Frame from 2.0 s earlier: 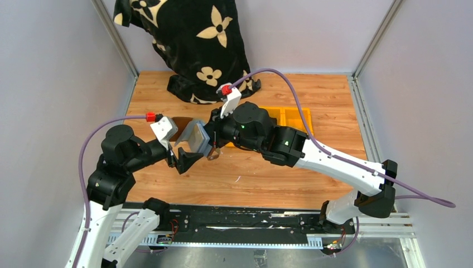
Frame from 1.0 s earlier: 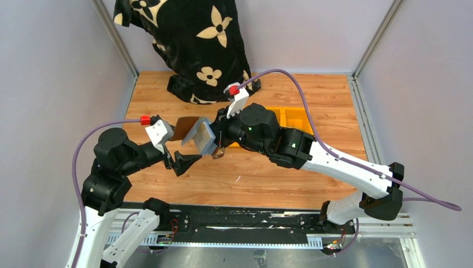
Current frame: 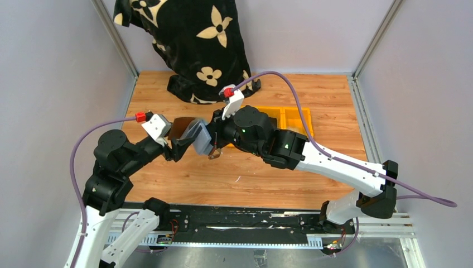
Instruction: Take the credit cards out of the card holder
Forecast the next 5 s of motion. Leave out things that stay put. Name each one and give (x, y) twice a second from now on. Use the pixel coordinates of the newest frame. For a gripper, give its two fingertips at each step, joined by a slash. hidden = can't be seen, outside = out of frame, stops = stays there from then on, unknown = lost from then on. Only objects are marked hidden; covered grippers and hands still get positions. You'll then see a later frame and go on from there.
brown card holder: (192, 135) (202, 144) (204, 144) (206, 148) (209, 154) (211, 162) (212, 161) (211, 155) (211, 150) stops
black card: hidden (194, 136) (195, 137) (197, 141) (199, 149) (202, 158) (203, 158) (203, 154) (203, 150) stops
robot's left gripper: (182, 124)/(194, 137) (191, 138)/(192, 139) (192, 140)/(193, 141) (193, 142)/(193, 143) (195, 146)/(196, 147) (200, 148)/(204, 166) (207, 163)/(206, 172) (207, 165)/(207, 166) (205, 148)/(205, 149) stops
robot's right gripper: (200, 130)/(201, 130) (204, 141)/(204, 140) (216, 143)/(223, 132) (218, 141)/(226, 126) (207, 154)/(210, 141) (210, 162)/(210, 161) (218, 174)/(217, 172) (219, 174)/(217, 165) (228, 148)/(229, 134) (212, 160)/(214, 151) (207, 158)/(208, 154)

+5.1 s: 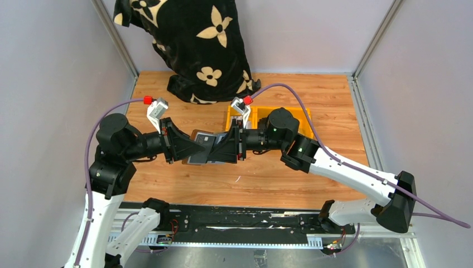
brown card holder: (210, 148) (207, 152) (209, 152) (207, 148) (206, 146) (207, 145) (206, 144) (208, 145) (208, 147) (202, 151) (201, 156)
black card: (202, 148) (203, 150) (205, 150) (202, 147) (203, 146) (206, 146) (204, 145) (218, 149) (253, 135) (267, 129) (267, 129)
silver card with black stripe: (220, 150) (216, 158) (219, 158) (216, 154) (217, 152) (218, 150) (217, 149) (220, 149) (218, 153) (211, 156) (209, 161)
robot's left gripper: (206, 147)/(206, 147) (208, 149)/(208, 151) (209, 150)/(209, 150) (208, 147)/(208, 147) (206, 144)/(206, 146) (207, 143)/(207, 144) (207, 141)/(207, 142) (207, 142)/(207, 142) (202, 142)/(203, 143) (198, 150)/(198, 151) (197, 154)/(197, 155)
robot's right gripper: (207, 157)/(208, 154) (206, 158)/(206, 158) (211, 159)/(211, 159) (209, 156)/(209, 153) (208, 151)/(208, 151) (213, 151)/(213, 151) (209, 149)/(208, 147) (219, 152)/(219, 152) (256, 138)/(256, 138) (271, 131)/(271, 131) (266, 131)/(266, 131)

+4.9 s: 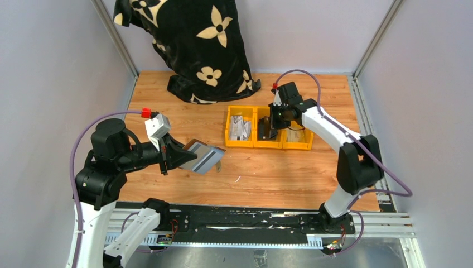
brown card holder: (201, 156) (201, 157) (203, 160) (206, 163) (207, 167) (209, 164) (209, 164) (210, 168) (207, 170) (202, 170) (198, 170)
silver card with black stripe: (209, 161) (209, 161) (212, 165) (214, 169) (214, 175) (218, 174) (217, 173) (216, 176) (210, 178) (202, 179) (195, 180)
robot's left gripper: (197, 154)/(197, 154) (197, 155)/(197, 155) (198, 156)/(198, 156) (201, 161)/(201, 161) (202, 166)/(202, 166) (201, 164)/(201, 174) (200, 164)/(200, 165) (201, 170)/(201, 170) (200, 167)/(201, 174) (197, 163)/(198, 168) (198, 165)/(198, 165)
robot's right gripper: (269, 129)/(269, 129) (265, 130)/(267, 130) (262, 107)/(275, 106) (221, 158)/(219, 140) (205, 169)/(204, 160) (205, 159)/(205, 159) (212, 156)/(212, 156) (205, 158)/(205, 147) (205, 164)/(205, 164) (209, 162)/(209, 162) (201, 168)/(201, 161)

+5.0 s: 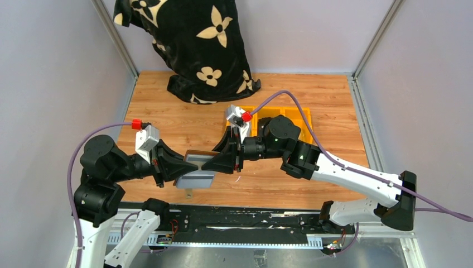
brown card holder: (198, 170) (199, 174) (205, 173) (205, 164) (203, 160) (206, 162) (211, 156) (212, 149) (212, 147) stops
silver card with black stripe: (195, 180) (195, 184) (199, 181) (196, 170) (193, 166) (193, 167) (199, 158) (199, 150) (199, 149) stops
robot's left gripper: (198, 165)/(198, 165) (199, 172)/(199, 173) (198, 162)/(200, 184) (198, 159)/(202, 178) (200, 165)/(201, 167) (200, 166)/(200, 169) (198, 160)/(200, 176) (199, 156)/(201, 173) (199, 154)/(200, 162) (199, 147)/(200, 154) (200, 145)/(200, 154)
robot's right gripper: (201, 167)/(201, 161) (204, 177)/(201, 164) (204, 170)/(204, 169) (212, 156)/(212, 156) (213, 156)/(213, 148) (209, 166)/(209, 158) (217, 157)/(217, 157) (217, 150)/(217, 150) stops

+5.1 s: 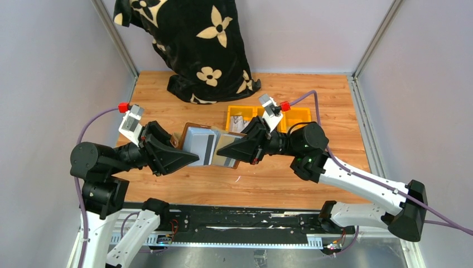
brown card holder: (211, 146) (207, 152) (208, 157) (208, 150) (209, 148) (209, 150) (206, 150) (203, 146) (205, 148) stops
silver card with black stripe: (202, 147) (196, 153) (198, 158) (197, 151) (197, 148) (198, 151) (196, 149) (196, 144) (203, 151) (204, 152) (207, 155)
robot's left gripper: (199, 147)/(199, 154) (197, 145)/(198, 157) (199, 155)/(199, 157) (197, 145)/(197, 147) (198, 145)/(199, 148) (199, 148)/(199, 151) (198, 147)/(199, 150) (202, 154)/(202, 160) stops
robot's right gripper: (217, 151)/(217, 151) (212, 156)/(212, 156) (214, 158)/(212, 153) (243, 145)/(242, 133) (209, 168)/(208, 158) (204, 167)/(203, 162) (200, 160)/(200, 159) (199, 160)/(199, 160) (208, 164)/(208, 164) (209, 164)/(209, 162) (212, 164)/(212, 164)

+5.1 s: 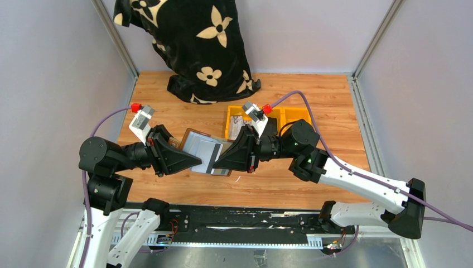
brown card holder: (208, 152) (208, 152) (207, 150) (206, 148) (205, 146) (204, 149) (204, 155) (203, 159) (203, 162) stops
silver card with black stripe: (208, 155) (210, 156) (216, 156) (227, 153) (237, 150) (243, 140) (242, 133) (241, 126) stops
robot's left gripper: (202, 155)/(201, 158) (202, 155)/(202, 156) (201, 153)/(201, 154) (200, 152)/(200, 154) (197, 149)/(198, 150) (195, 150)/(196, 151) (194, 159)/(194, 160) (193, 163)/(194, 164) stops
robot's right gripper: (212, 164)/(212, 164) (215, 165)/(215, 165) (217, 167)/(214, 159) (216, 159)/(216, 159) (239, 154)/(239, 154) (259, 130)/(259, 130) (244, 119)/(244, 119) (236, 126)/(236, 126) (226, 114)/(240, 114) (232, 148)/(229, 135) (213, 178)/(210, 164)

